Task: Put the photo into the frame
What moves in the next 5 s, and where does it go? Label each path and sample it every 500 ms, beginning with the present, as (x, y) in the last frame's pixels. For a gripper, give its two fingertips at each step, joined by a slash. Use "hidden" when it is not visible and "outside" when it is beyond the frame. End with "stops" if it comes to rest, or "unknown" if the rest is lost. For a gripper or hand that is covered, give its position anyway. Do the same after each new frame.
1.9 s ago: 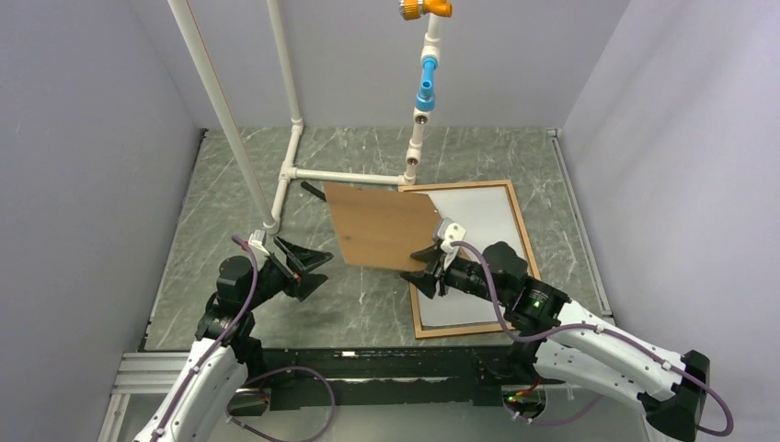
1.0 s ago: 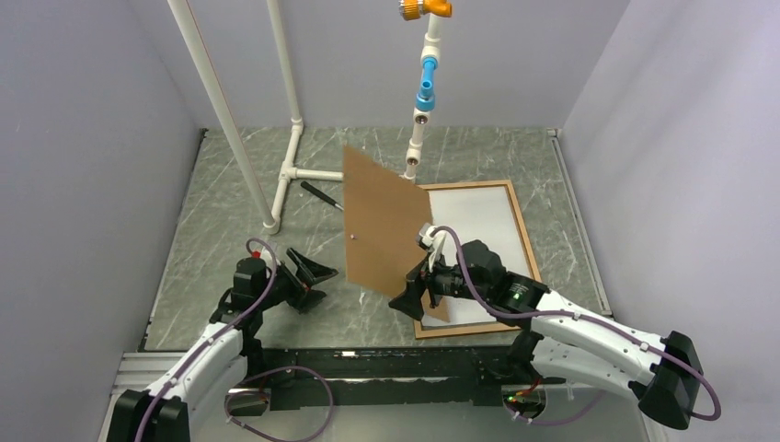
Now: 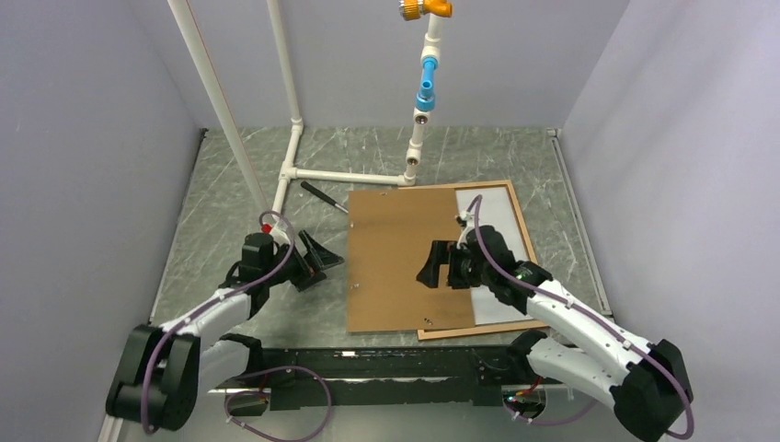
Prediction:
brown backing board: (406, 259) (406, 258) (407, 257) (398, 255) (375, 248) (356, 242) (353, 240) (356, 233) (359, 226) (361, 225) (359, 242)
wooden picture frame with photo: (469, 259) (471, 259) (472, 259) (469, 259) (464, 259) (464, 259) (464, 259) (461, 259) (457, 259) (447, 259) (424, 261)
robot's left gripper: (326, 275)/(342, 260) (348, 269)/(360, 257) (362, 267)/(364, 265) (357, 261)/(357, 261) (338, 255)/(338, 255) (321, 251)/(321, 251) (317, 249)/(317, 249) (317, 239)/(318, 239) (314, 225)/(314, 225) (317, 235)/(317, 235) (317, 247)/(317, 247)
robot's right gripper: (418, 276)/(448, 276) (429, 278)/(457, 286) (428, 274)/(455, 282) (437, 261)/(466, 270) (497, 236)/(525, 256) (498, 241)/(524, 261) (487, 254)/(500, 264) (490, 242)/(515, 259) (503, 242)/(531, 262) (502, 248)/(509, 253) (481, 254)/(487, 257)

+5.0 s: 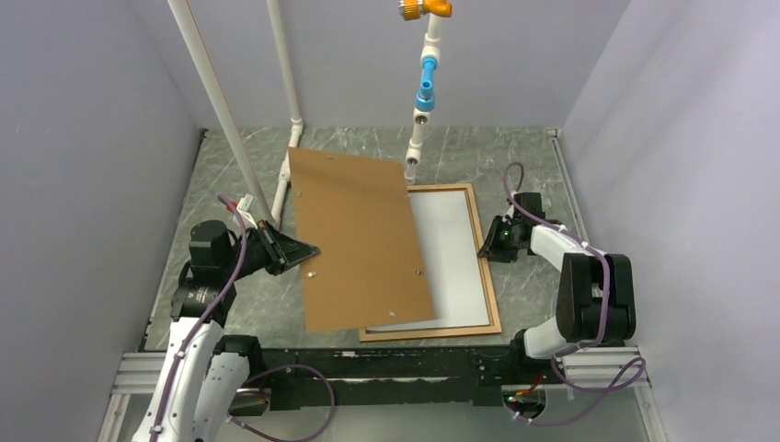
brown backing board: (360, 241) (356, 259) (360, 259) (371, 259) (373, 257) (373, 259) (375, 261) (379, 265) (380, 268) (391, 266) (396, 259)
wooden picture frame with photo: (424, 261) (414, 264) (412, 265) stops
robot's left gripper: (317, 248)/(317, 248) (317, 263)/(317, 263) (320, 262)/(320, 261) (325, 266)/(325, 266) (325, 268)/(325, 268) (326, 272)/(326, 272) (330, 271)/(330, 271) (334, 272)/(334, 272) (336, 273)/(336, 273) (345, 266)/(345, 266) (351, 261)/(351, 261)
robot's right gripper: (479, 255)/(485, 257) (471, 262)/(477, 264) (460, 246)/(481, 254) (447, 237)/(454, 240) (429, 211)/(436, 213) (432, 209)/(440, 210) (430, 207)/(438, 207) (432, 208)/(440, 209) (466, 226)/(477, 230) (471, 246)/(484, 253) (460, 238)/(470, 242)

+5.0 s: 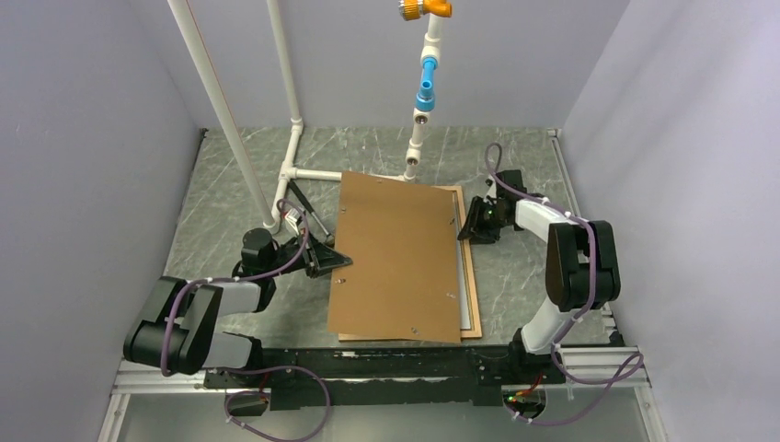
robot's right gripper: (458, 237)/(468, 241) (458, 231)/(475, 237) (471, 245)/(489, 254) (468, 258)/(486, 267) (466, 259)/(484, 268) (466, 260)/(483, 269) (465, 262)/(482, 271) (462, 263)/(479, 273) (460, 264)/(476, 275) (457, 268)/(472, 278) (457, 270)/(471, 280)

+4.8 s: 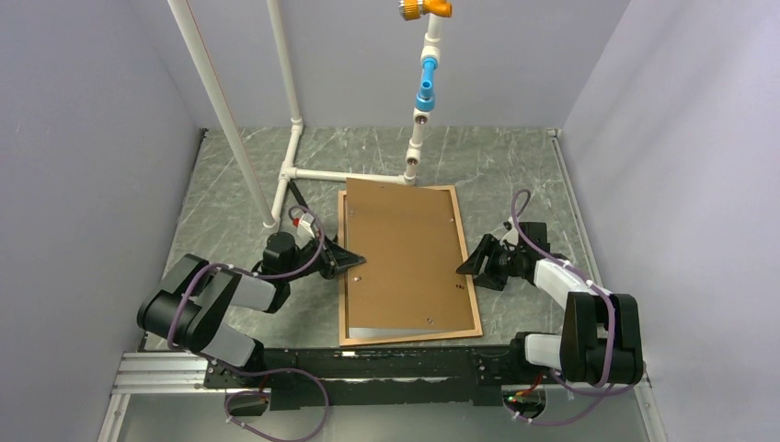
robot's left gripper: (364, 259)/(364, 259) (368, 256)/(368, 256) (375, 248)/(376, 248) (361, 268)/(376, 264) (351, 272)/(381, 272) (340, 263)/(375, 269) (330, 286)/(364, 289) (340, 289)/(366, 290) (342, 287)/(358, 288) (343, 286)/(352, 286) (343, 286)/(350, 286)

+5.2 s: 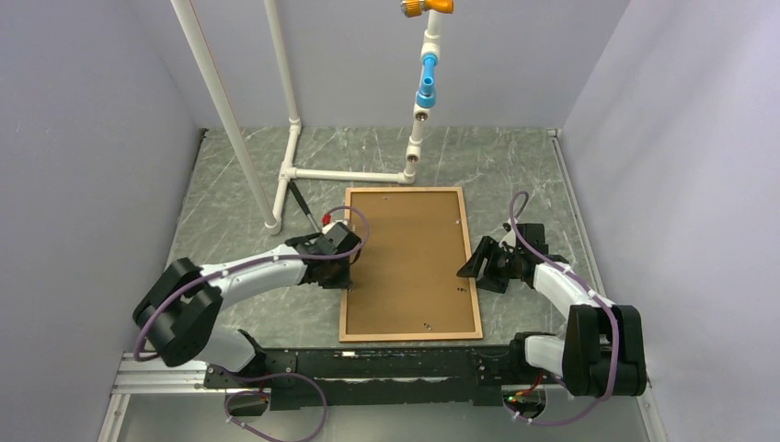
robot's left gripper: (341, 285)/(347, 284) (318, 288)/(347, 280) stops
robot's right gripper: (458, 273)/(474, 283) (446, 278)/(466, 284) (449, 289)/(469, 290) (452, 285)/(466, 286) (448, 282)/(471, 283) (452, 289)/(472, 289) (452, 289)/(469, 289) (454, 289)/(467, 289) (452, 280)/(467, 280) stops

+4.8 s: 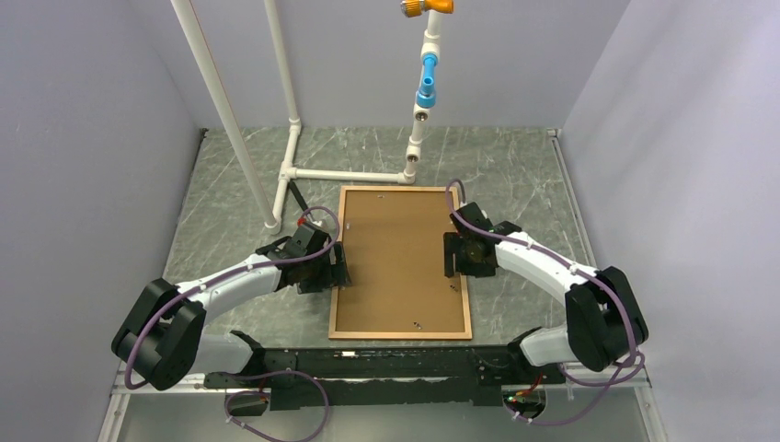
brown backing board: (400, 263) (400, 263) (400, 263) (400, 263) (400, 263) (400, 263) (400, 263) (400, 263) (400, 263) (399, 269) (397, 278)
wooden picture frame with photo: (400, 263) (400, 263) (400, 263) (400, 263) (400, 263) (400, 263) (400, 263) (400, 263) (400, 263) (399, 269) (397, 278)
robot's left gripper: (322, 289)/(350, 282) (322, 289)/(350, 283) (322, 289)/(350, 283) (322, 289)/(350, 283) (322, 289)/(350, 283) (322, 288)/(350, 283) (322, 288)/(349, 283) (323, 287)/(350, 282) (332, 289)/(358, 286) (333, 300)/(355, 297) (324, 311)/(354, 307)
robot's right gripper: (450, 274)/(475, 274) (451, 284)/(468, 283) (447, 288)/(466, 288) (456, 287)/(466, 287) (453, 284)/(468, 286) (460, 285)/(465, 286) (451, 283)/(469, 286) (459, 284)/(465, 285) (459, 285)/(465, 285) (461, 292)/(466, 292) (454, 301)/(465, 303)

